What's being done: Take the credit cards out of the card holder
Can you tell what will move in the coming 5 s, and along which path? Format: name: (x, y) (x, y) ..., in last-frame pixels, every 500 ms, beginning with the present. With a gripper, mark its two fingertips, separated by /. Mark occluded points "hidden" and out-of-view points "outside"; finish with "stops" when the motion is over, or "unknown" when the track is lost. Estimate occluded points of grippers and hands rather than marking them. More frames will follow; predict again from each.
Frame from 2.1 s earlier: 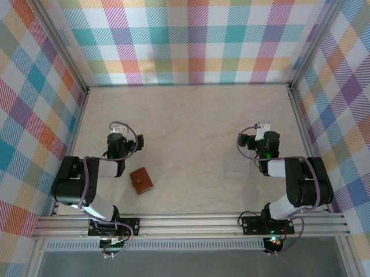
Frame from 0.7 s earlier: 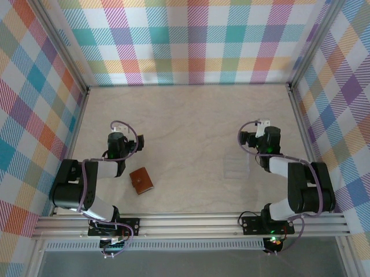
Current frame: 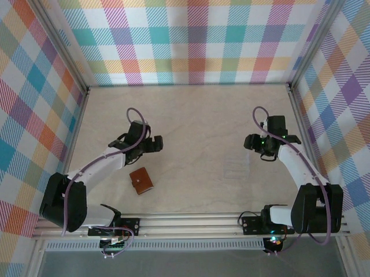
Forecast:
brown leather card holder: (141, 181) (141, 181) (141, 181) (141, 181) (141, 181) (141, 181) (141, 181) (141, 181) (147, 178) (175, 167) (190, 169)
clear acrylic card stand: (236, 166) (236, 166) (235, 165) (221, 155) (194, 143) (191, 138) stops
robot's left gripper: (137, 143)/(157, 141) (139, 152)/(159, 149) (139, 153)/(159, 150) (137, 156)/(157, 152) (134, 161)/(154, 155) (132, 167)/(152, 161) (130, 173)/(149, 167) (129, 183)/(148, 175) (135, 184)/(151, 177) (167, 167)/(184, 167) (181, 168)/(200, 170)
robot's right gripper: (247, 144)/(258, 147) (246, 153)/(251, 155) (247, 154)/(248, 155) (232, 143)/(233, 143) (204, 130)/(204, 130) (201, 127)/(203, 127) (198, 127)/(207, 127) (195, 120)/(208, 121) (198, 125)/(210, 126) (215, 140)/(229, 141) (220, 150)/(233, 152)

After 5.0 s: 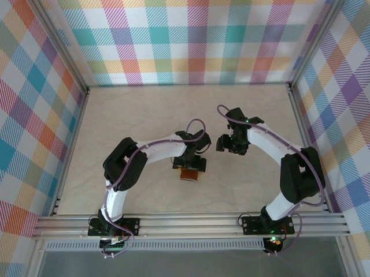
robot's left gripper: (182, 168)/(200, 170) (168, 168)/(186, 168) (162, 170)/(178, 167) (167, 171)/(180, 169) (183, 165)/(191, 164) (184, 167)/(189, 168) (186, 167)/(186, 167) (177, 167)/(177, 167) (174, 174)/(174, 174) stops
robot's right gripper: (220, 150)/(233, 152) (205, 158)/(213, 161) (194, 159)/(201, 162) (194, 162)/(198, 163) (194, 162)/(196, 162) (195, 162)/(195, 162) (195, 162)/(196, 162) (197, 161)/(198, 161) (197, 162)/(208, 163) (186, 169)/(204, 168) (184, 175)/(203, 175)

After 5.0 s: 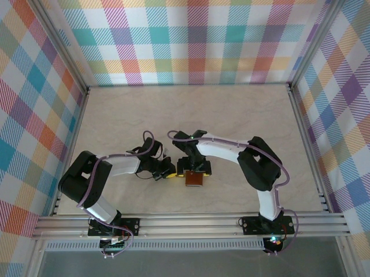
brown leather card holder: (194, 175) (194, 175) (194, 175) (193, 175) (192, 174) (188, 174) (184, 176) (181, 176) (182, 175) stops
black credit card: hidden hidden hidden hidden (191, 174) (187, 174) (183, 176) (179, 176) stops
robot's left gripper: (176, 174)/(176, 174) (176, 174)/(176, 174) (176, 174)/(176, 174) (176, 174)/(176, 174) (166, 173)/(171, 171) (154, 170)/(161, 167) (153, 173)/(159, 172) (170, 170)/(173, 170) (177, 172)/(178, 172) stops
robot's right gripper: (184, 175)/(203, 175) (187, 175)/(206, 175) (190, 174)/(207, 173) (200, 171)/(207, 172) (202, 171)/(203, 171) (197, 170)/(197, 171) (193, 173)/(194, 174) (189, 173)/(190, 173) (191, 174)/(193, 174) (198, 173)/(209, 174) (201, 170)/(209, 171)

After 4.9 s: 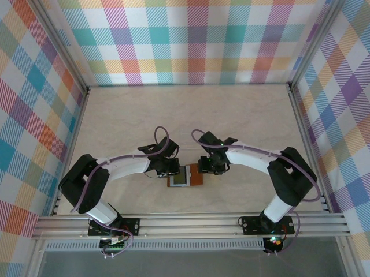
robot's right gripper: (201, 172)/(211, 172) (191, 161)/(195, 162) (189, 176)/(192, 176) (190, 177)/(192, 177) (185, 173)/(188, 174) stops

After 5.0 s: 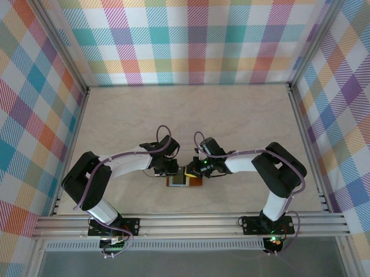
black credit card: (180, 175) (182, 175) (182, 175) (183, 175) (186, 175) (193, 169) (198, 157) (195, 145) (190, 138) (190, 141) (190, 141)
robot's left gripper: (172, 173)/(174, 173) (169, 174)/(172, 174) (174, 174)/(175, 174) (174, 175)/(175, 175) (174, 175)/(175, 175) (173, 173)/(175, 173) (167, 170)/(169, 170) (163, 170)/(165, 170) stops
robot's right gripper: (186, 173)/(186, 173) (188, 173)/(189, 174) (187, 173)/(189, 174) (185, 174)/(187, 175) (191, 173)/(191, 173) (198, 169)/(198, 169) (201, 155)/(202, 155) (195, 140)/(196, 140) (190, 135)/(190, 135) (191, 139)/(191, 139) (191, 139)/(191, 136)

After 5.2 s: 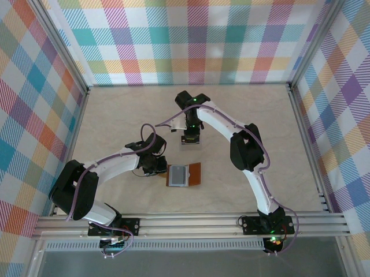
robot's right gripper: (190, 136)/(190, 132) (190, 135)/(190, 129) (189, 135)/(190, 129) (187, 130)/(191, 125) (186, 156)/(190, 156) (176, 167)/(179, 167) (173, 172)/(176, 173) (172, 175)/(173, 175) (174, 175)/(179, 175) (184, 177)/(194, 176) (189, 175)/(199, 174)

